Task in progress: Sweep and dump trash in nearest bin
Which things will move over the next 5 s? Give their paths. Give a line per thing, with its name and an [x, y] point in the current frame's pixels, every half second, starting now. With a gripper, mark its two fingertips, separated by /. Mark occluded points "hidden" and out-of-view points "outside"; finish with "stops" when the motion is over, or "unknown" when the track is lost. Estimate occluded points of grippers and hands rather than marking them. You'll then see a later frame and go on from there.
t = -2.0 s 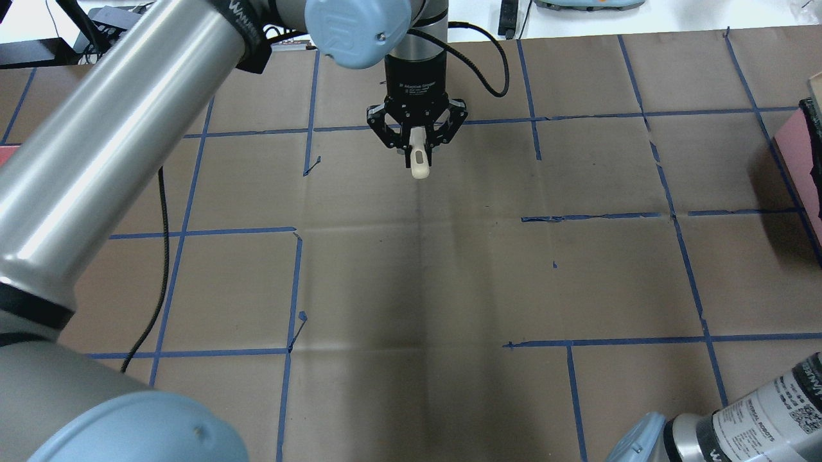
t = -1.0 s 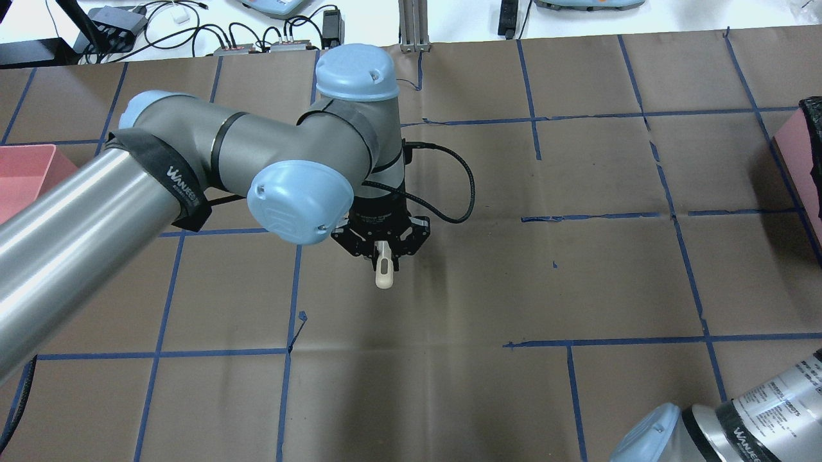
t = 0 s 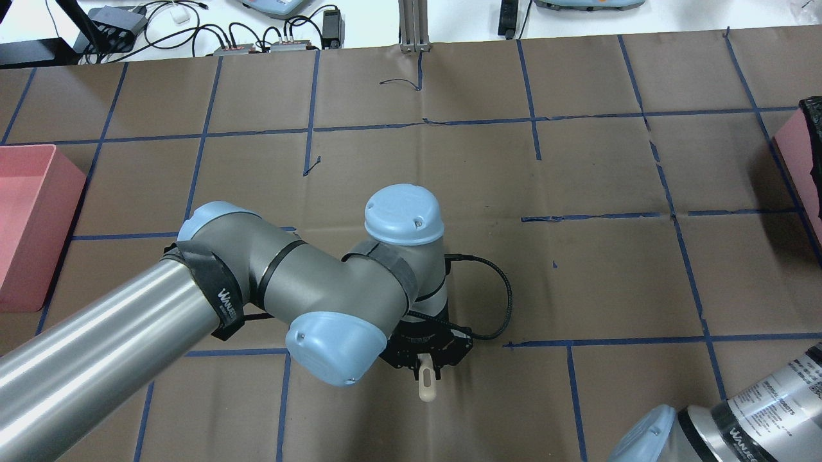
cream hand brush: [424, 312] [425, 337] [427, 346] [428, 354] stops
robot's left gripper: [418, 372]/[435, 371] [420, 396]/[436, 395] [419, 397]/[435, 397] [416, 396]/[439, 395] [408, 387]/[454, 385] [391, 350]/[447, 346] [334, 295]/[390, 290] [301, 278]/[359, 269] [267, 273]/[325, 258] [243, 261]/[306, 254] [231, 257]/[296, 252]

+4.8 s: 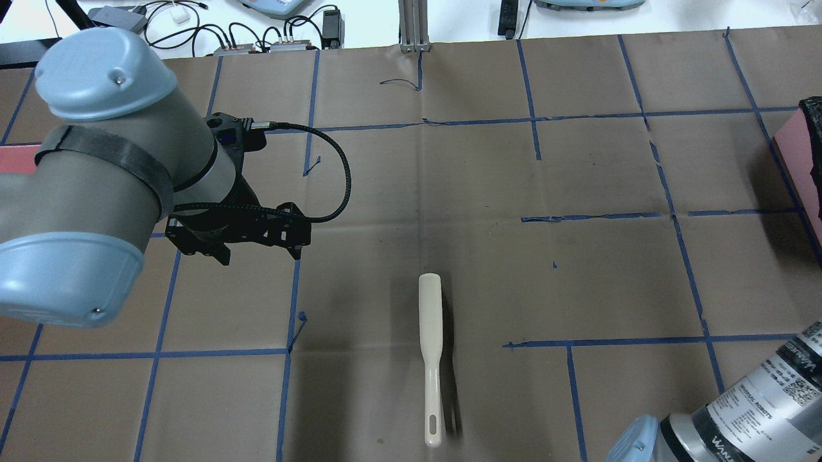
robot's left gripper: [231, 259]/[296, 254] [232, 254]/[296, 248] [233, 243]/[297, 237] [233, 247]/[297, 241] [238, 251]/[301, 245] [239, 252]/[302, 246] [241, 259]/[304, 253] [248, 263]/[311, 256] [258, 264]/[320, 253] stops

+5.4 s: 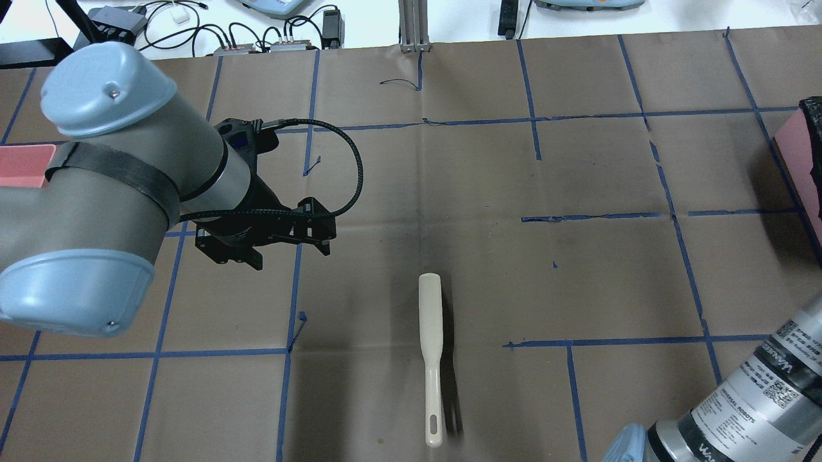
cream dustpan: hidden hidden hidden hidden hidden hidden hidden hidden [717, 94] [641, 89] [570, 87]
robot's right gripper: outside outside outside outside outside outside outside outside [774, 141]/[791, 131] [675, 128]/[693, 121] [573, 135]/[590, 129]

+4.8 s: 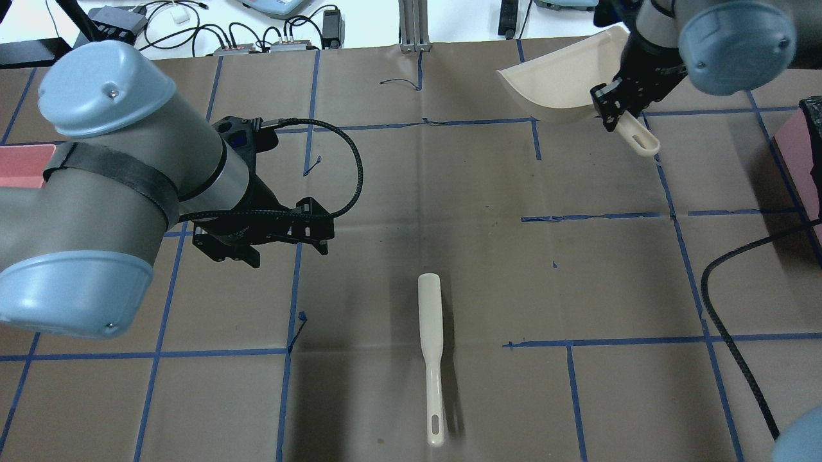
cream dustpan: [578, 86] [520, 104] [457, 135] [428, 156] [421, 163] stops
robot's right gripper: [609, 129]/[627, 123] [506, 151]/[523, 147] [451, 177]/[468, 175] [425, 189]/[441, 188] [418, 195]/[434, 194] [418, 202]/[434, 201] [411, 196]/[444, 194] [408, 179]/[455, 177] [433, 150]/[482, 150] [489, 126]/[543, 124] [546, 112]/[605, 108]

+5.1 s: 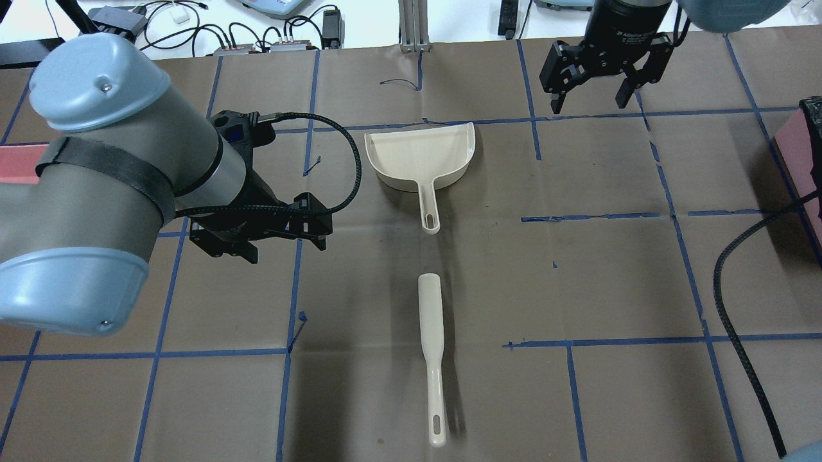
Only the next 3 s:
robot's right gripper: [555, 111]/[614, 107] [573, 110]/[634, 105] [585, 113]/[648, 109] [564, 137]/[632, 135] [565, 148]/[634, 147] [583, 149]/[653, 149] [584, 145]/[656, 145]

